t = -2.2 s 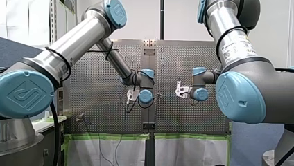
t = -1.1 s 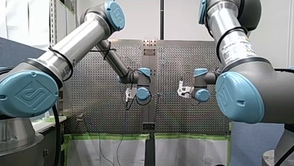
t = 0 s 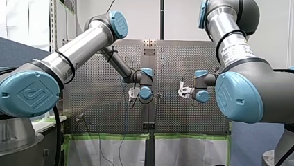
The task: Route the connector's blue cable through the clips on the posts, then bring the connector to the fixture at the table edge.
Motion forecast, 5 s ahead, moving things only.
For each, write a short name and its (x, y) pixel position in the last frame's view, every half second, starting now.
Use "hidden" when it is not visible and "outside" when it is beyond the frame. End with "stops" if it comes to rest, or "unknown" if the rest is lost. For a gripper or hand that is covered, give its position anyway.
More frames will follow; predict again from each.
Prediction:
robot's left gripper: (148, 94) (149, 95) (149, 95) (149, 97) (150, 93) (152, 94) (157, 91) (159, 92) (160, 92) (159, 93) (156, 94)
robot's right gripper: (188, 91) (188, 94) (188, 95) (187, 96) (186, 97) stops

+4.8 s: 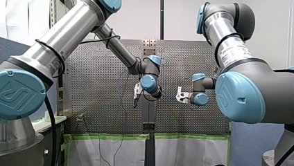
robot's left gripper: (158, 94) (155, 94) (157, 96) (157, 96) (156, 97) (154, 97) (152, 90) (150, 82) (151, 75) (147, 68) (144, 67)

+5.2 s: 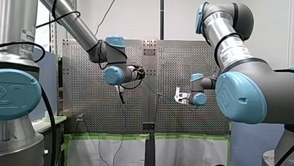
thin blue cable: (125, 115) (124, 115) (125, 113) (124, 110) (125, 104) (126, 97) stops
robot's left gripper: (142, 72) (137, 92) (133, 99) (133, 99) (134, 99) (134, 98) (134, 97) (134, 97) (133, 97) stops
robot's right gripper: (184, 99) (187, 98) (196, 91) (201, 82) (204, 67) (211, 57) (222, 67) (221, 70) (219, 69) (221, 68) (221, 74)

